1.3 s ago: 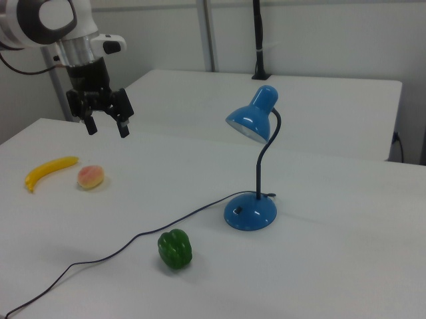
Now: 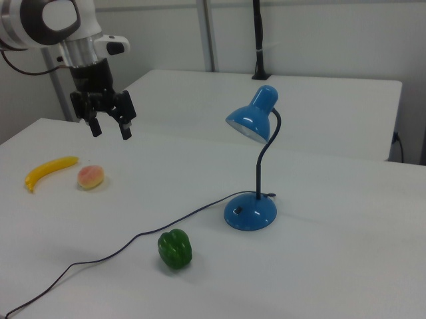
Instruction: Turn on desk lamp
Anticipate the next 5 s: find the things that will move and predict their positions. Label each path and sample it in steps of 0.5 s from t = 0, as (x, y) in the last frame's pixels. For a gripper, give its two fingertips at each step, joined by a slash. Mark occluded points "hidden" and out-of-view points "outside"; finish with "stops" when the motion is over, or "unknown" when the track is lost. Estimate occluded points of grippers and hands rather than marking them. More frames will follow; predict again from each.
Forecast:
robot gripper: (97, 135)/(127, 138) (107, 141)/(121, 142) (122, 153)/(126, 153) (147, 176)/(150, 175) (171, 199)/(175, 197) (193, 210)/(196, 209) (211, 213)/(214, 211) (226, 213)/(229, 211) (237, 210)/(240, 208) stops

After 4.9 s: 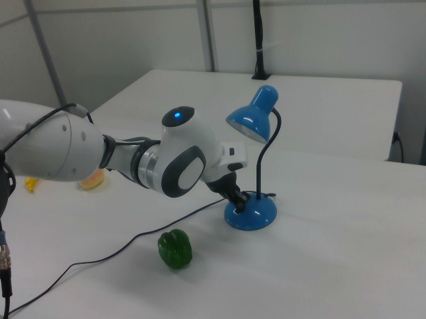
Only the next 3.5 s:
robot gripper: (240, 210)/(243, 208) (237, 211)/(241, 209) (235, 212)/(239, 210) (232, 213)/(236, 211) (190, 197)/(194, 195) (152, 181)/(157, 179) (126, 167)/(136, 167) (104, 156)/(118, 157)

